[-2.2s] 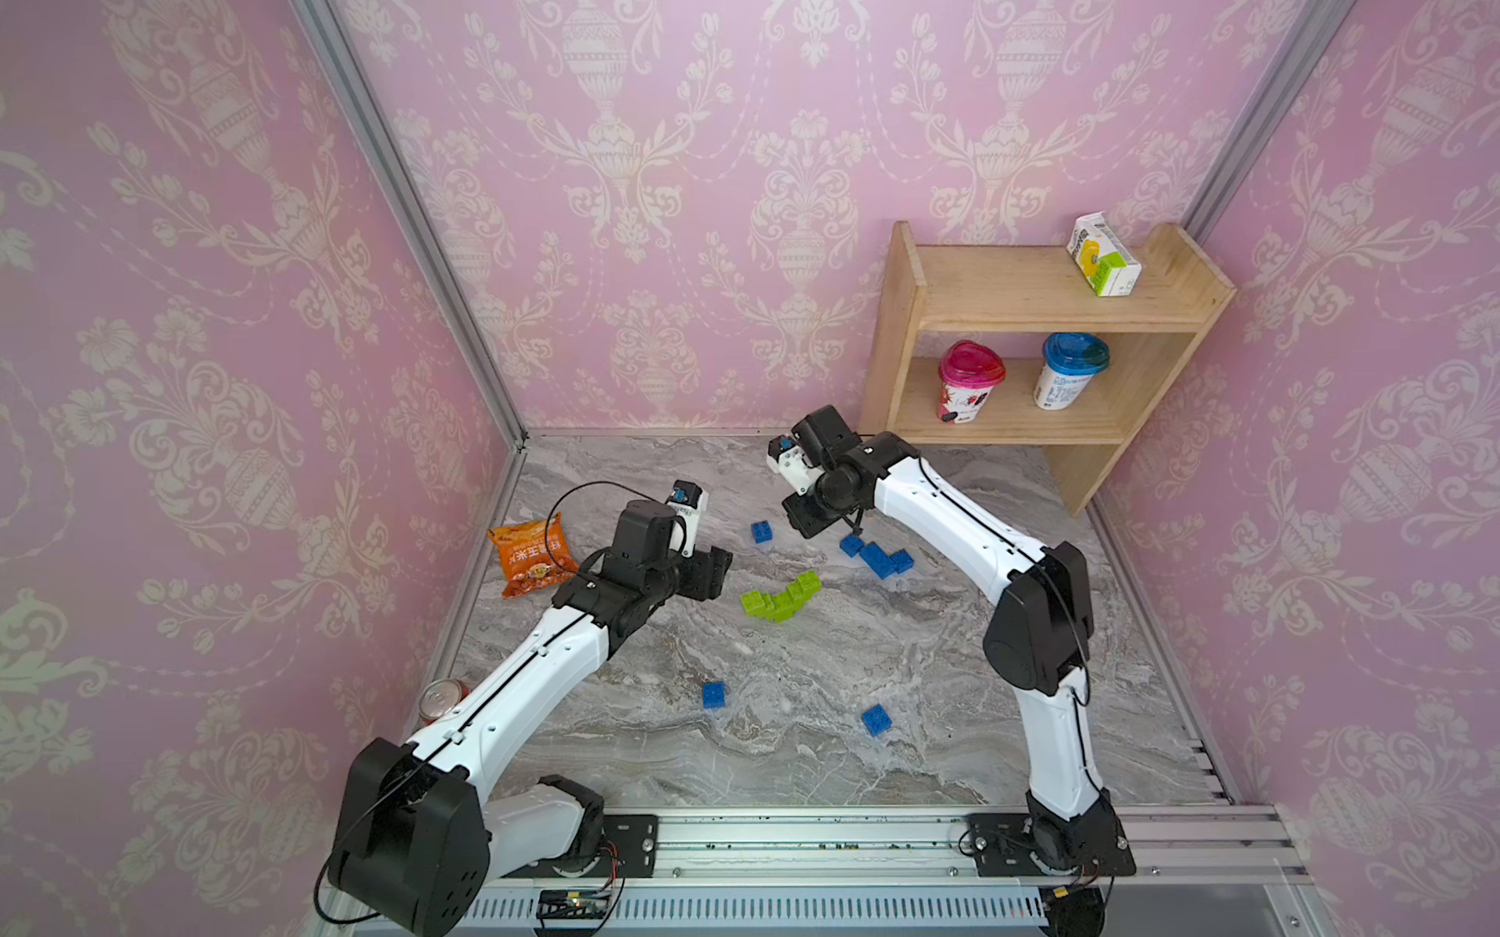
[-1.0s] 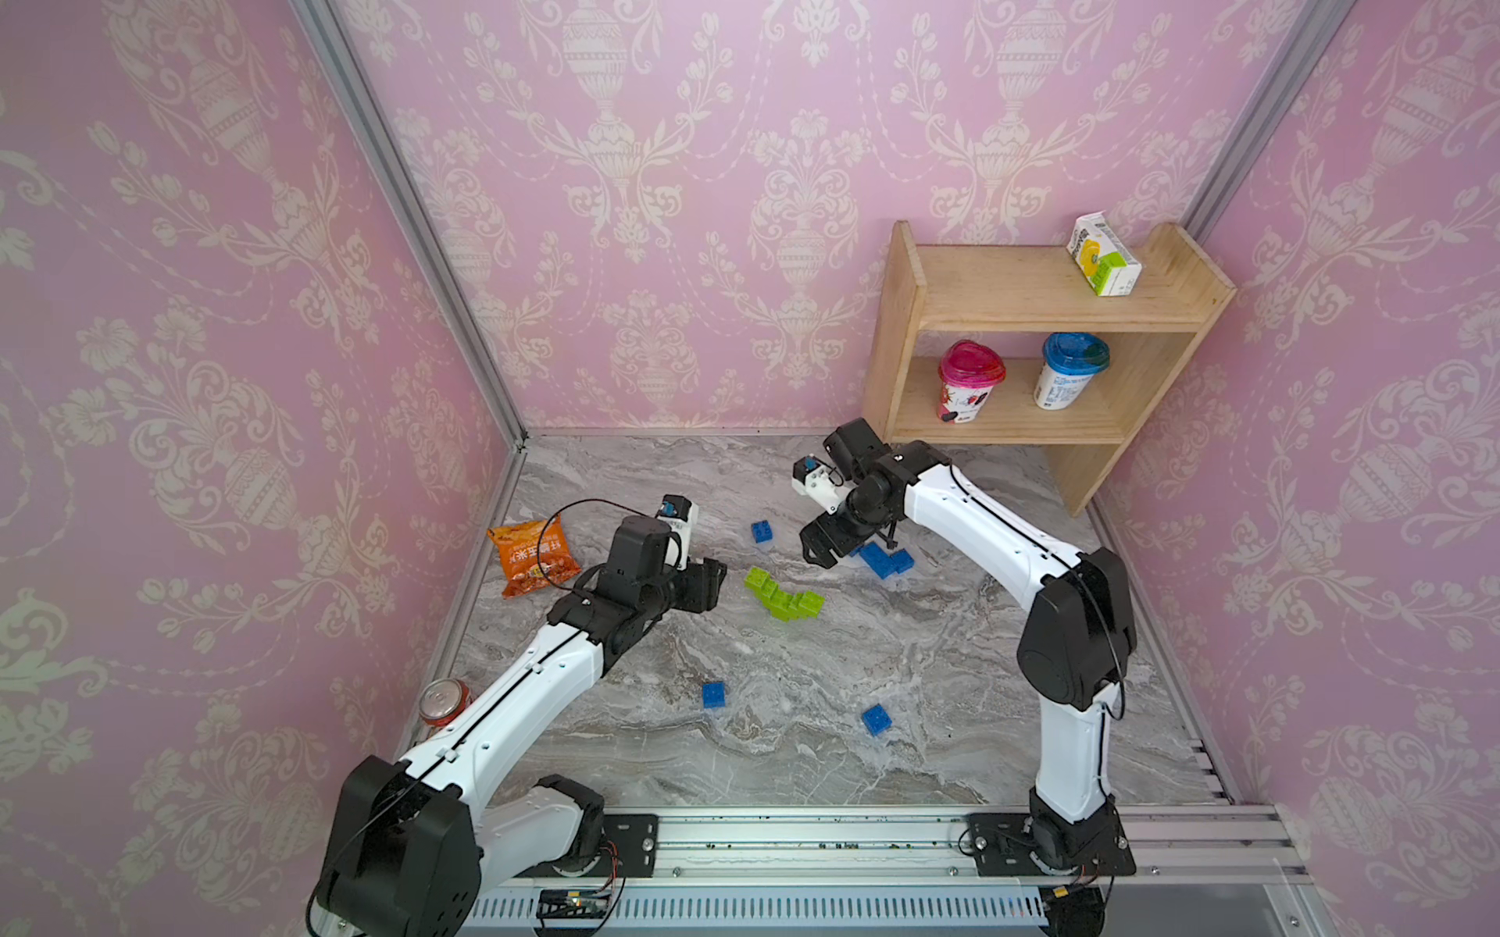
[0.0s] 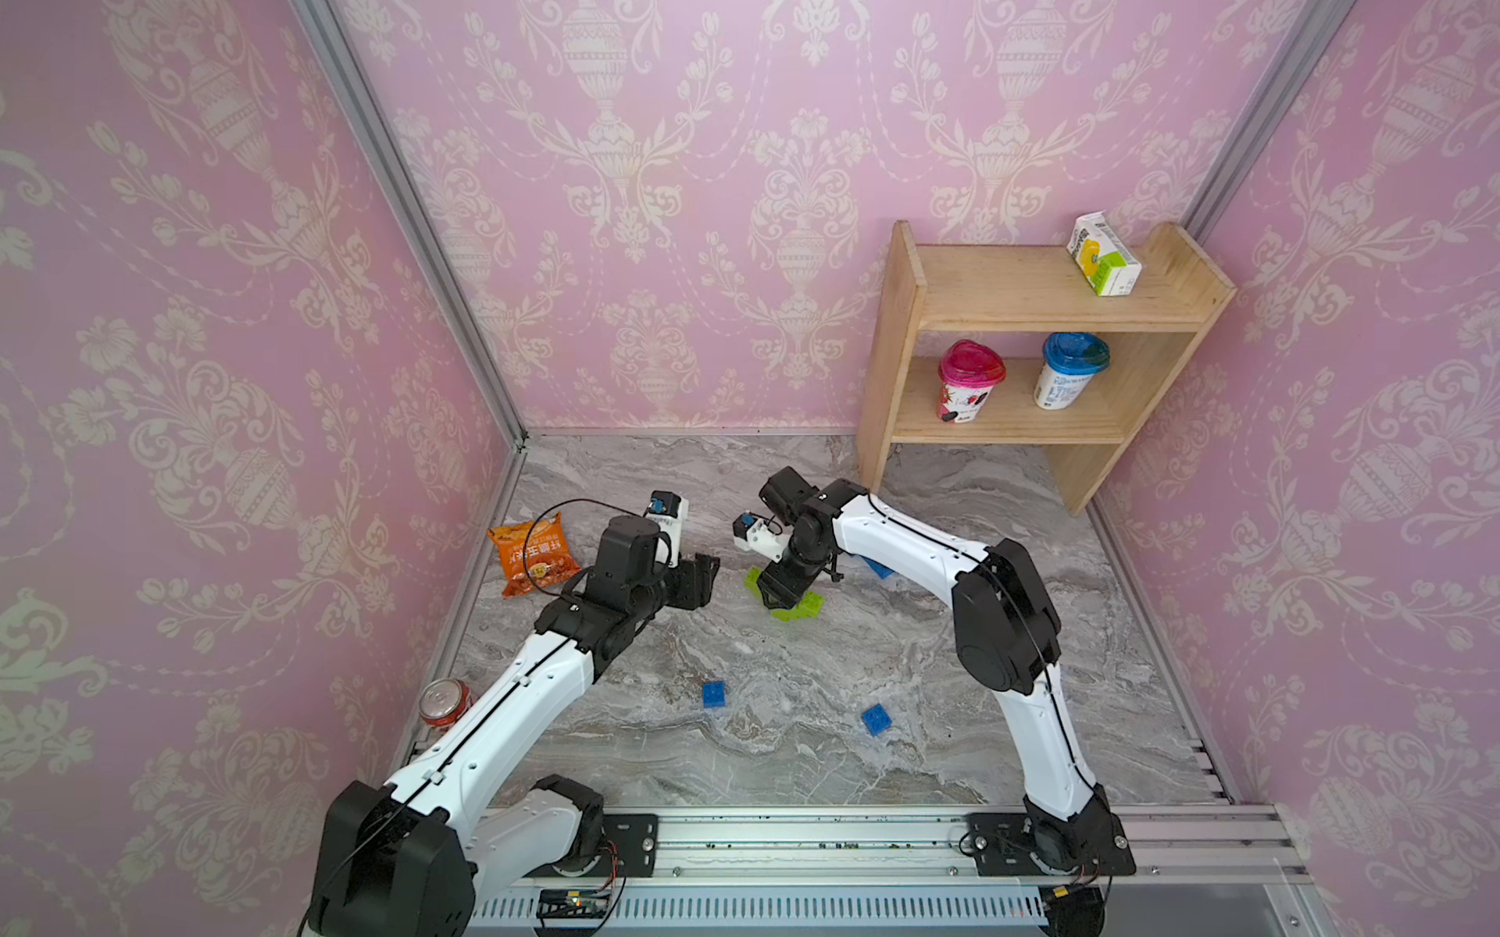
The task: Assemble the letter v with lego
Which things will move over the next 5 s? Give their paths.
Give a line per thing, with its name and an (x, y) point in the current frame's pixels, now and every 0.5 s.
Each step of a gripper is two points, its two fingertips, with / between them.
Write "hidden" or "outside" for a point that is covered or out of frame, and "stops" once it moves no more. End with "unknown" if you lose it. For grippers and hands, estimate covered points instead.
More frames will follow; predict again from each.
green V-shaped lego assembly: (783, 597) (782, 597) (779, 599) (772, 611) (764, 635) (771, 635) (771, 635) hidden hidden hidden hidden
robot's left gripper: (680, 557)/(718, 563) (678, 557)/(717, 562) (674, 556)/(713, 561) (672, 555)/(712, 560) (672, 555)/(711, 561) (672, 555)/(711, 561) (638, 546)/(681, 545) (617, 551)/(660, 544) stops
robot's right gripper: (768, 604)/(788, 579) (772, 609)/(788, 590) (773, 611)/(785, 597) (761, 626)/(771, 616) (755, 637)/(765, 627) (759, 634)/(775, 618) (753, 631)/(808, 617) (736, 654)/(775, 660) (737, 645)/(771, 654) (745, 642)/(773, 650) (759, 640)/(779, 644)

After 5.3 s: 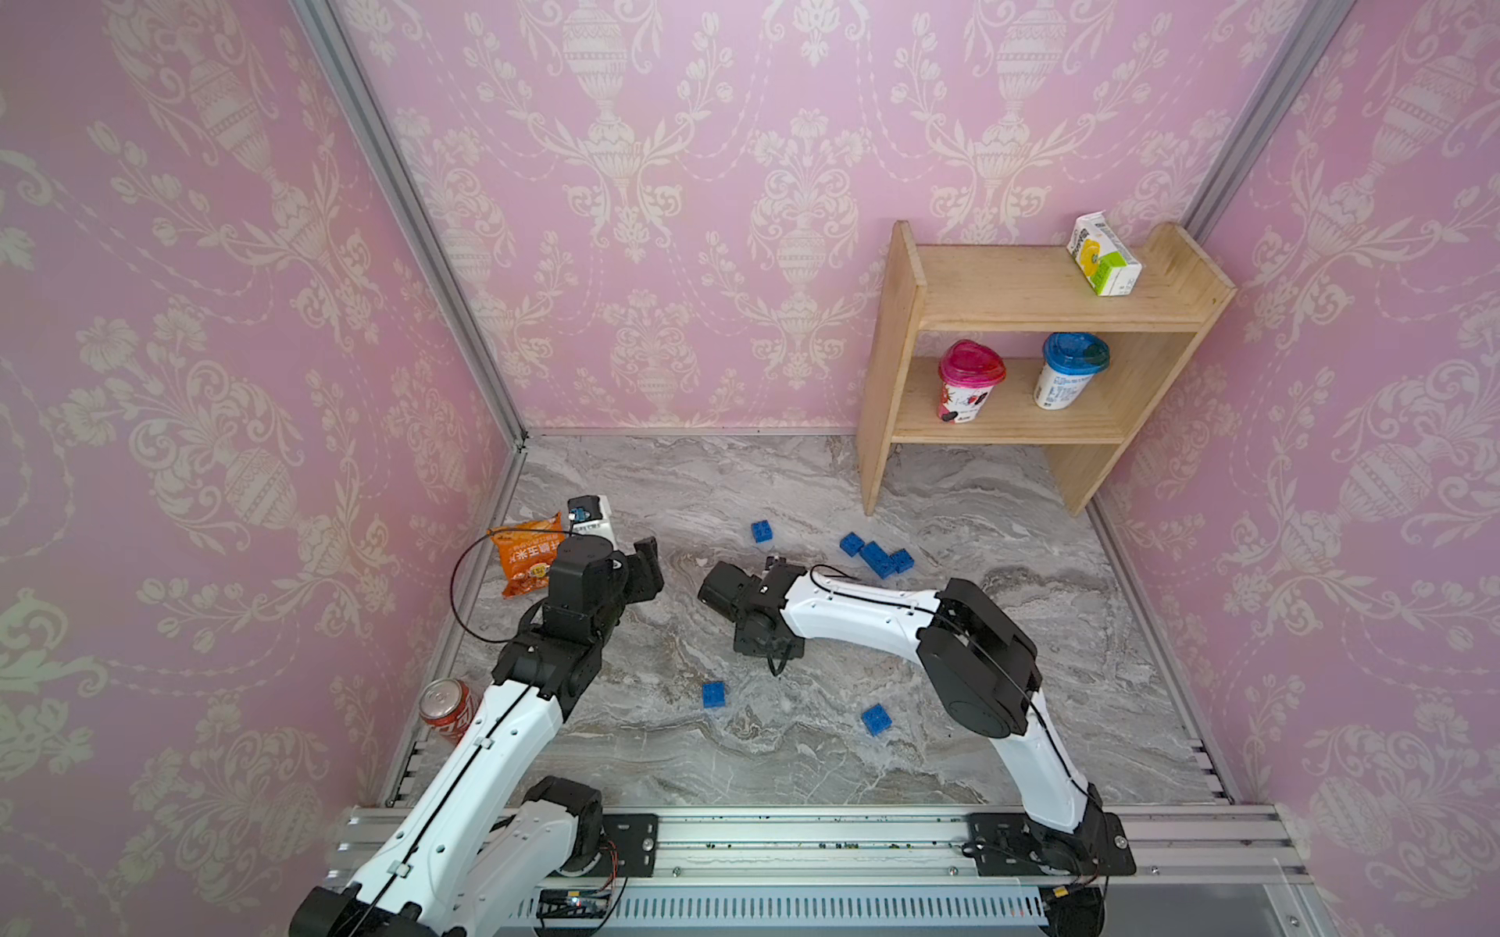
small blue lego brick: (712, 693) (712, 693) (712, 693) (712, 693) hidden hidden (813, 623) (822, 620) stops
long blue lego brick: (877, 560) (877, 560) (877, 560) (877, 560) (877, 560) (877, 560) hidden hidden (877, 560) (881, 580) (885, 606)
robot's left gripper: (613, 550)/(654, 542) (608, 545)/(650, 536) (601, 546)/(644, 537) (596, 549)/(644, 540) (573, 546)/(639, 534) (570, 545)/(634, 534) (588, 558)/(646, 546) stops
robot's right gripper: (761, 639)/(780, 641) (727, 610)/(745, 609) (716, 599)/(736, 598) (727, 617)/(772, 608) (683, 708)/(727, 694) (729, 690)/(749, 686) (801, 617)/(820, 617) (802, 614)/(846, 612) (878, 547)/(887, 548) (875, 557)/(884, 559) (875, 592)/(934, 604)

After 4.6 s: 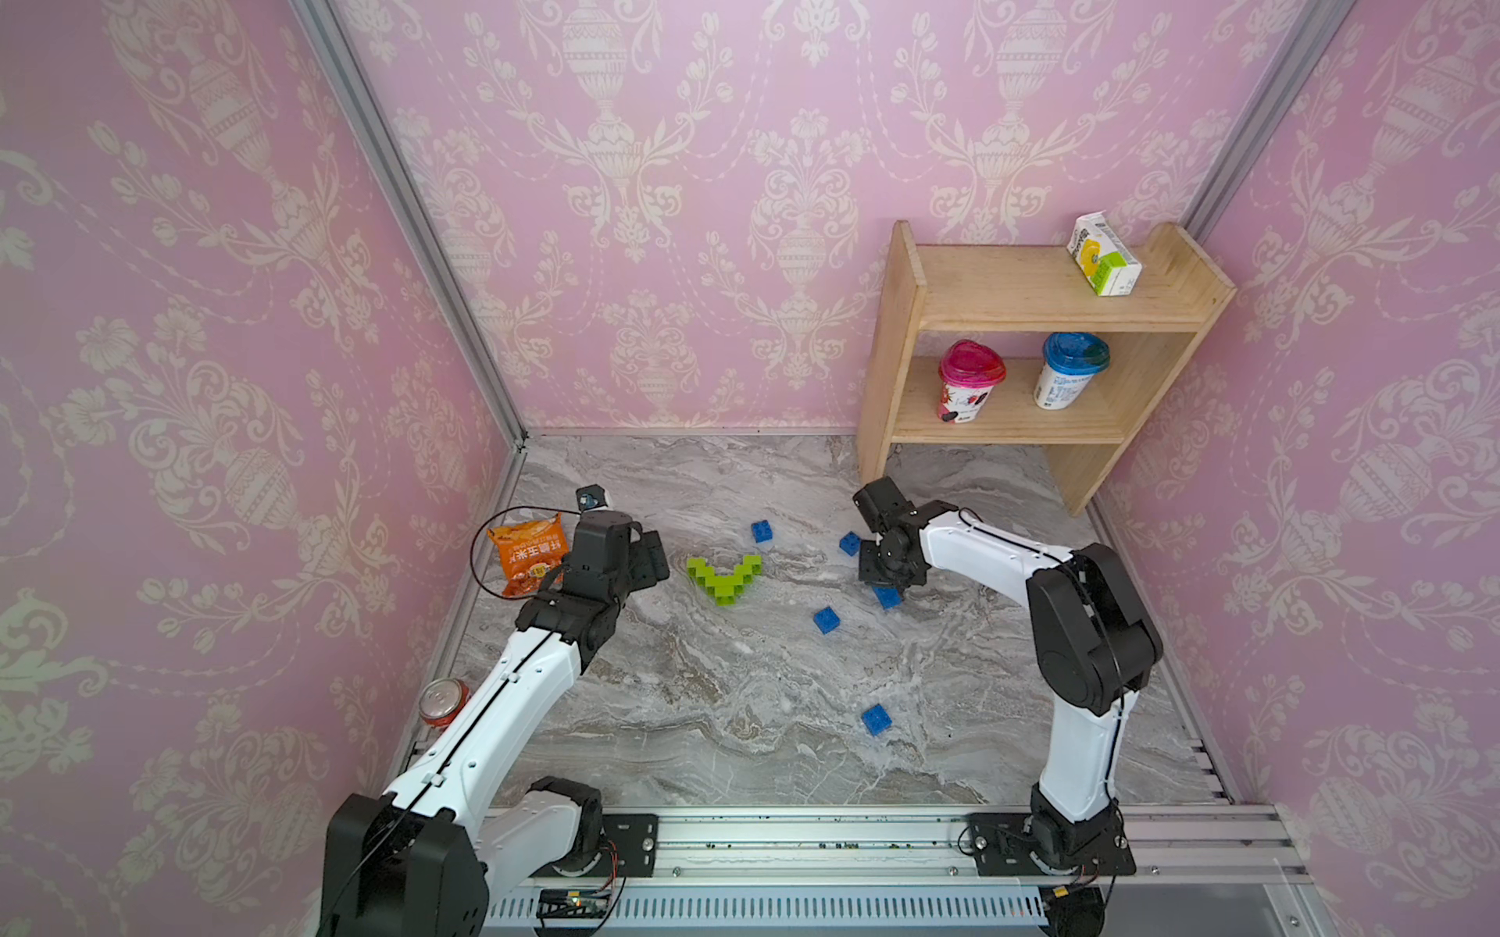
robot's right gripper: (876, 575)/(886, 576) (881, 594)/(933, 605) (913, 610)/(913, 611) (872, 630)/(875, 630) (857, 621)/(902, 593) (852, 627)/(887, 596) (855, 619)/(882, 601) (841, 625)/(871, 610) (852, 630)/(887, 620) (805, 609)/(844, 613) (802, 613)/(840, 619)

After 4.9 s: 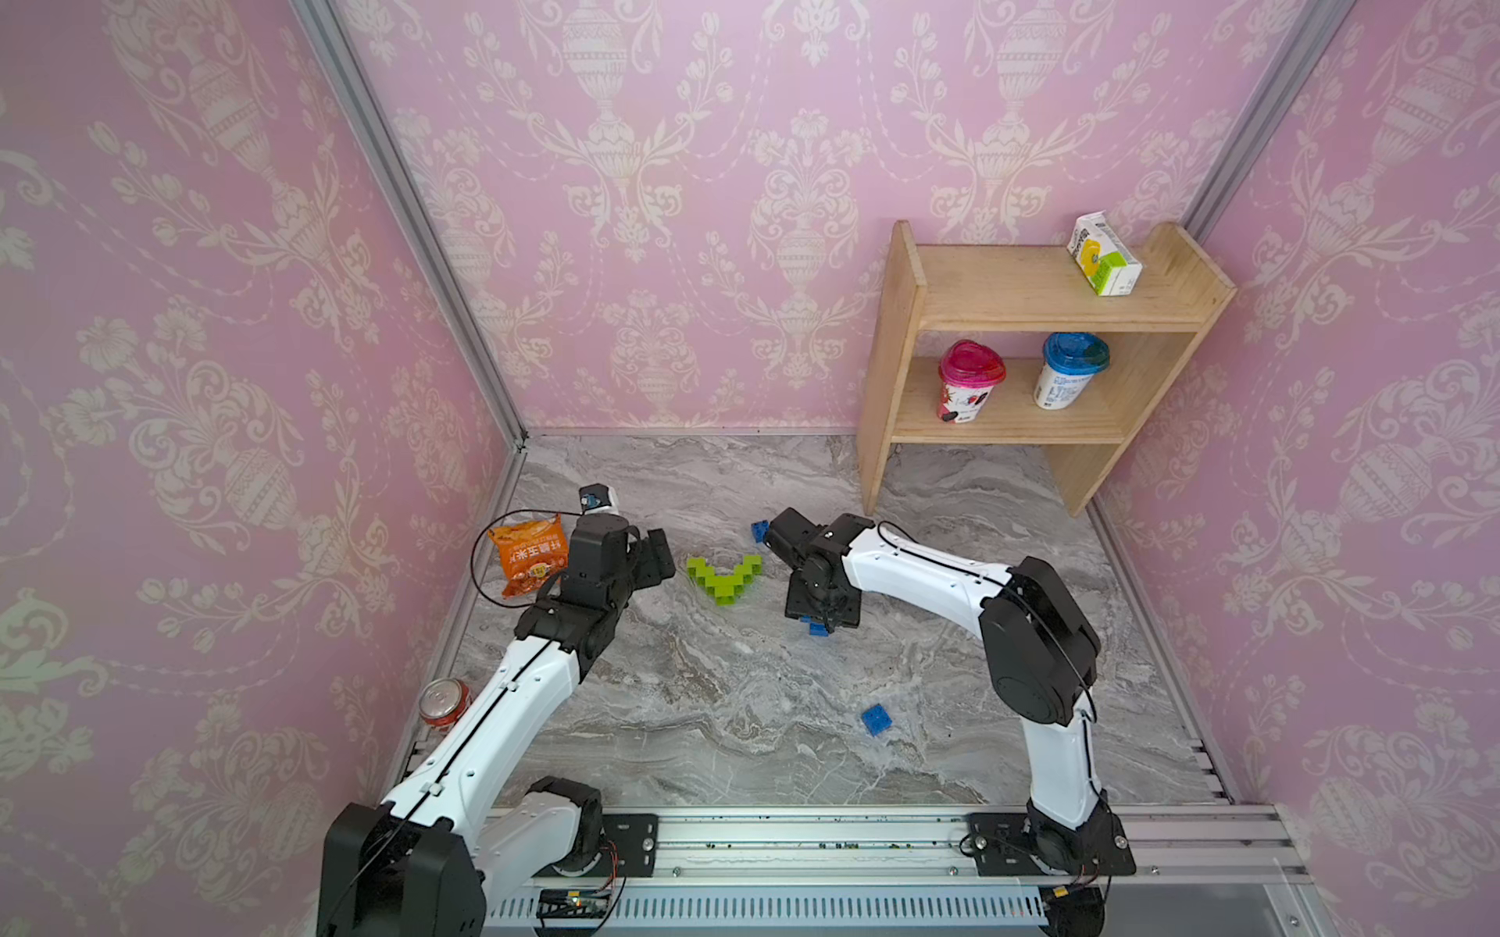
robot's left gripper: (610, 549)/(663, 536) (612, 548)/(664, 536) (613, 542)/(663, 530) (615, 538)/(665, 527) (618, 537)/(668, 526) (618, 537)/(668, 526) (620, 537)/(669, 526) (632, 530)/(682, 519) (715, 506)/(759, 500) (743, 520)/(779, 517) (750, 528)/(766, 527)
robot's right gripper: (802, 612)/(840, 617) (801, 618)/(838, 624) (803, 613)/(840, 622) (806, 609)/(843, 619) (813, 601)/(849, 612) (808, 603)/(844, 613) (802, 608)/(839, 614) (789, 619)/(829, 621) (845, 589)/(901, 598) (880, 649)/(932, 654) (900, 650)/(951, 659)

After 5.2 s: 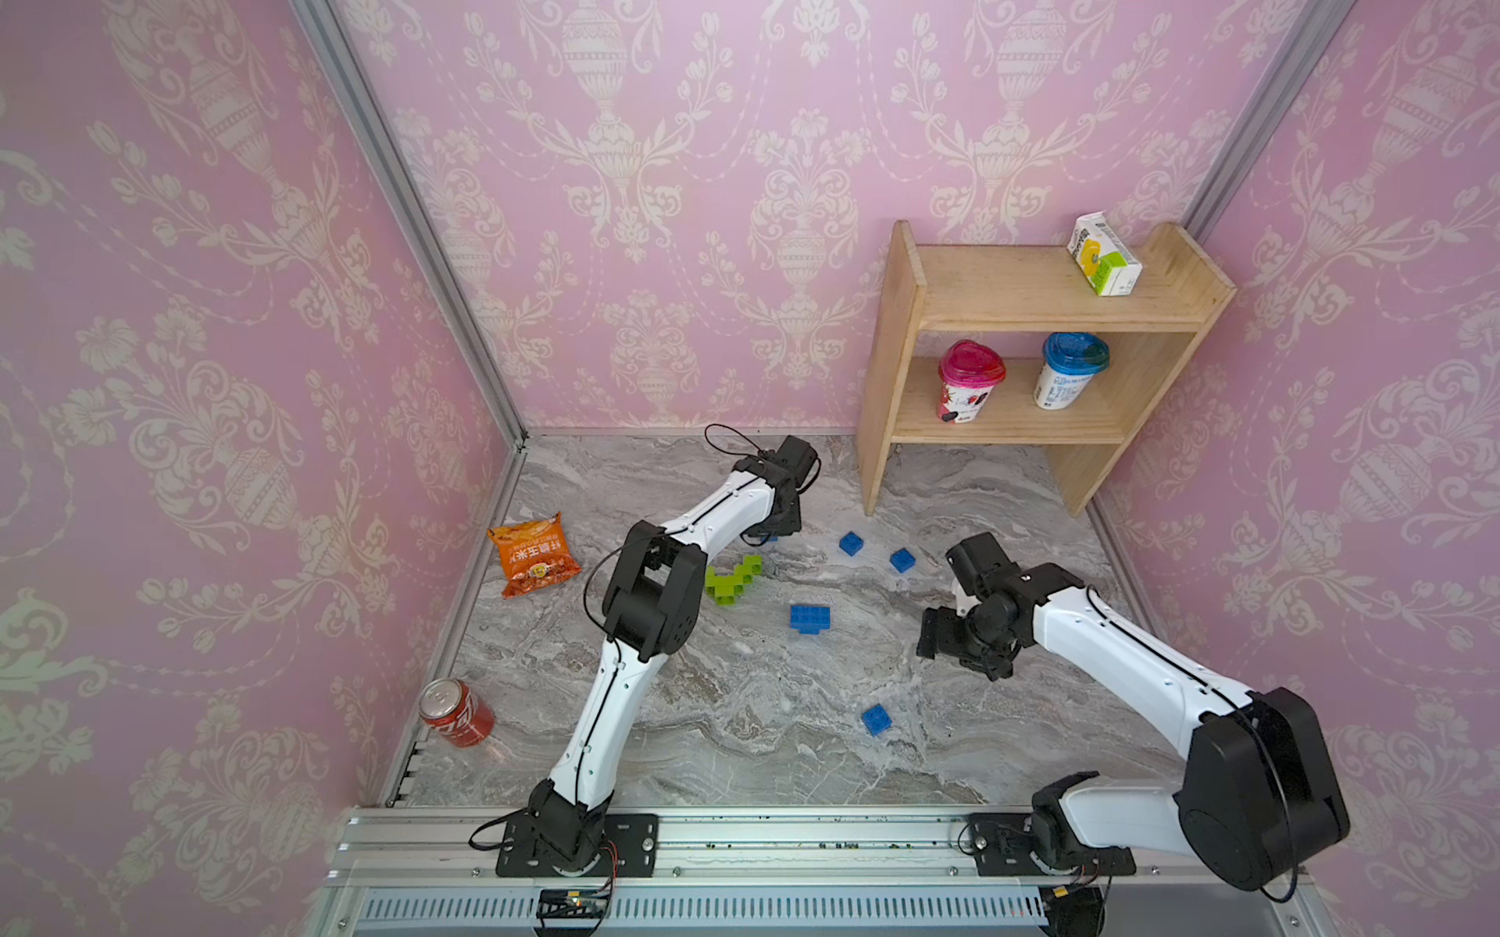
small blue lego brick: (874, 719) (874, 719) (874, 719) (874, 719) hidden (862, 675) stops
robot's left gripper: (759, 527)/(776, 526) (862, 561)/(881, 566) (867, 620)/(891, 627) (794, 555)/(837, 556) (718, 564)/(760, 559) stops
robot's right gripper: (919, 651)/(969, 664) (965, 654)/(1013, 680) (939, 679)/(987, 696) (907, 738)/(924, 736) (858, 699)/(875, 700) (877, 649)/(908, 645) (876, 648)/(903, 631) (871, 646)/(894, 631) (873, 643)/(888, 634) (874, 648)/(888, 638) (872, 671)/(885, 659)

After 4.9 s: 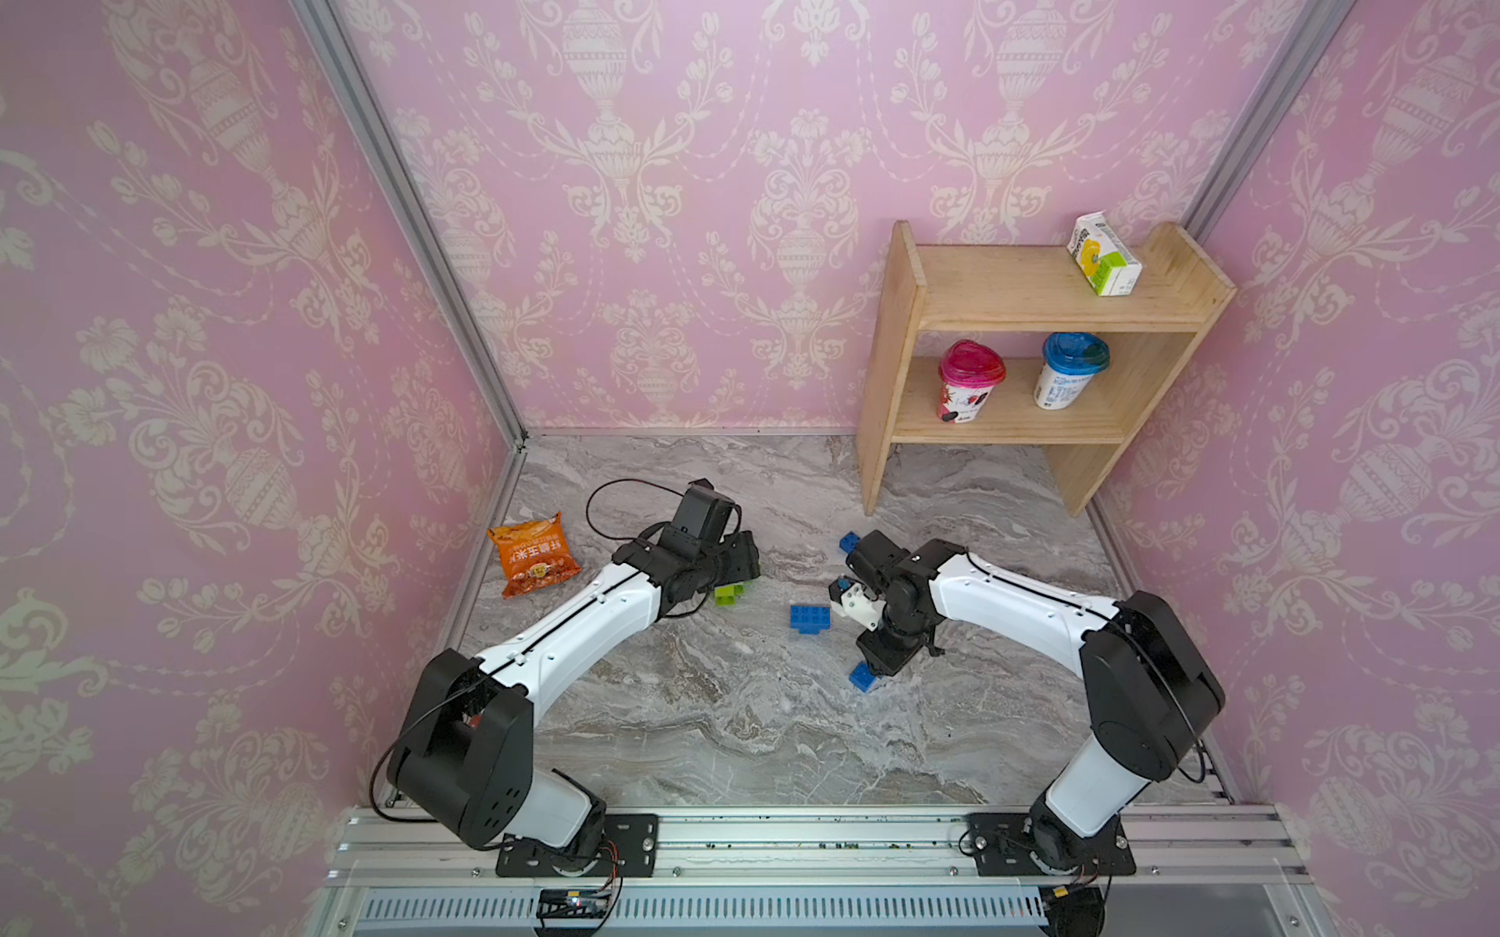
robot's right gripper: (873, 671)/(886, 658) (868, 675)/(880, 662) (864, 674)/(876, 660) (866, 674)/(878, 660) (863, 675)/(876, 662) (848, 688)/(865, 679) (852, 690)/(867, 678) (853, 689)/(869, 678) (853, 690)/(869, 680) (850, 681)/(868, 675) (842, 668)/(867, 666)

